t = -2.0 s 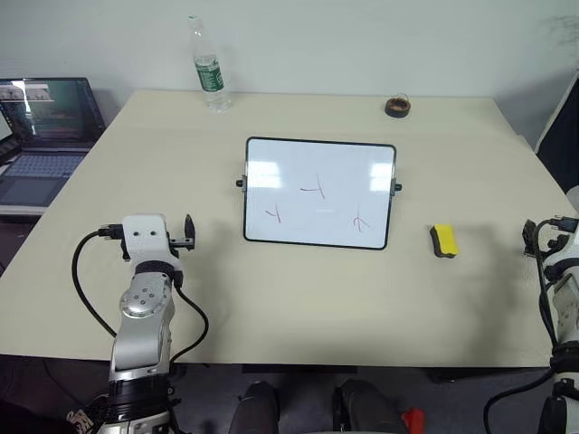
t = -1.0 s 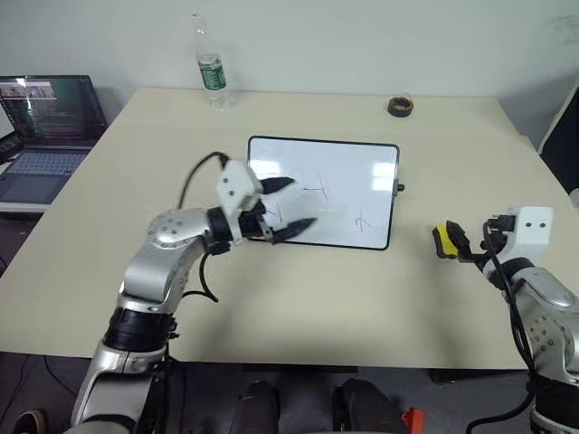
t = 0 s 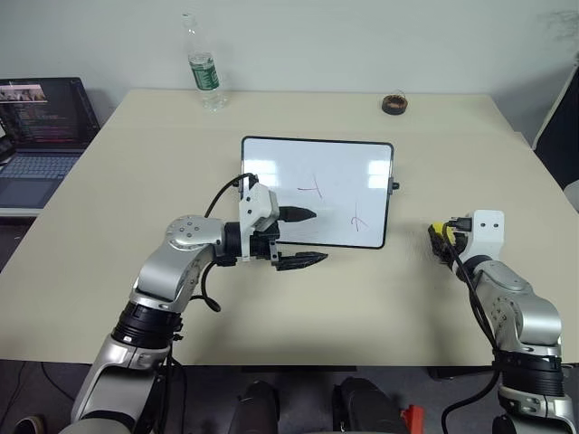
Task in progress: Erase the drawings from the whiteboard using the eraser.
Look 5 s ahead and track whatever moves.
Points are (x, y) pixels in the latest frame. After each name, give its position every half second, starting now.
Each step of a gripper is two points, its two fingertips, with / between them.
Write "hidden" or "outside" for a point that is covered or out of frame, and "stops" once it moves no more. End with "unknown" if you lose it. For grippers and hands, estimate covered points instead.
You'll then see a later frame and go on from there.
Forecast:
yellow and black eraser: (443, 241) (424, 235) (387, 215) (372, 198) (367, 208) (361, 230) (366, 234) (375, 221) (380, 238) (368, 215) (363, 222)
left gripper: (317, 214)/(328, 255) (288, 225)/(305, 260) (276, 230)/(296, 262) (285, 228)/(304, 261) (286, 231)/(305, 264) (286, 232)/(304, 265) (287, 231)/(305, 265) (287, 231)/(306, 266) (287, 233)/(305, 268) (281, 235)/(301, 268) (276, 238)/(296, 270)
right gripper: (432, 231)/(456, 231) (410, 228)/(433, 225) (371, 213)/(392, 205) (362, 201)/(377, 189) (360, 214)/(371, 200) (357, 237)/(362, 222) (362, 241)/(364, 225) (370, 227)/(375, 210) (375, 245)/(379, 229) (363, 222)/(367, 204) (358, 229)/(360, 212)

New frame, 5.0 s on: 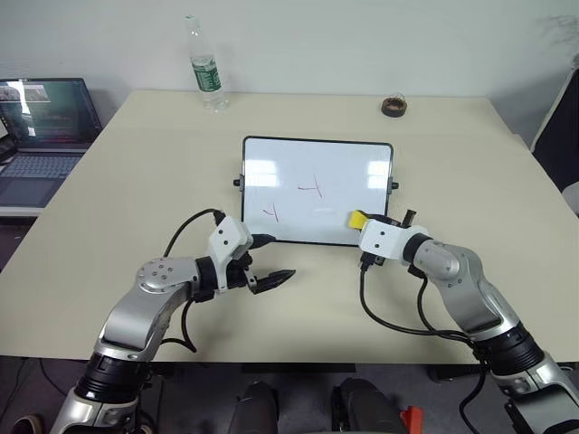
yellow and black eraser: (363, 222) (367, 231) (375, 220) (360, 225) (329, 193) (314, 182) (308, 195) (333, 174) (331, 186) (334, 205) (338, 239)
left gripper: (276, 238)/(296, 270) (276, 238)/(296, 270) (240, 213)/(266, 242) (201, 208)/(235, 225) (204, 197)/(240, 214) (211, 195)/(246, 214) (214, 197)/(249, 217) (219, 203)/(252, 222) (220, 203)/(252, 222) (199, 207)/(234, 226) (182, 215)/(217, 235)
right gripper: (358, 229)/(360, 212) (363, 239)/(364, 220) (364, 223)/(379, 210) (340, 222)/(364, 215) (315, 195)/(335, 183) (306, 187)/(319, 174) (303, 202)/(313, 187) (325, 179)/(338, 165) (325, 193)/(336, 177) (322, 208)/(338, 196) (318, 240)/(339, 229)

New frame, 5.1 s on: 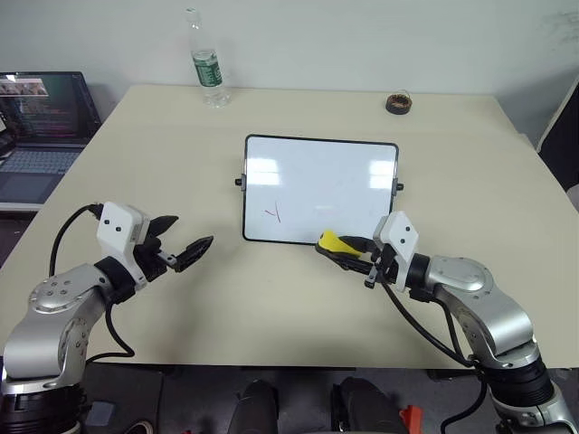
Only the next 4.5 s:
yellow and black eraser: (338, 247) (294, 206) (275, 211) (306, 222) (357, 211) (408, 201) (437, 222) (442, 232) stops
left gripper: (179, 217)/(214, 237) (186, 224)/(218, 245) (194, 226)/(225, 248) (220, 223)/(248, 249) (258, 216)/(282, 249) (297, 209)/(316, 248) (351, 213)/(360, 257) (348, 209)/(360, 250) (257, 205)/(289, 229) (186, 218)/(230, 226)
right gripper: (317, 248)/(339, 237) (282, 210)/(296, 197) (270, 219)/(274, 202) (300, 227)/(306, 213) (346, 212)/(361, 204) (392, 197)/(415, 194) (424, 213)/(448, 213) (431, 209)/(463, 207) (437, 215)/(480, 213) (443, 250)/(486, 250)

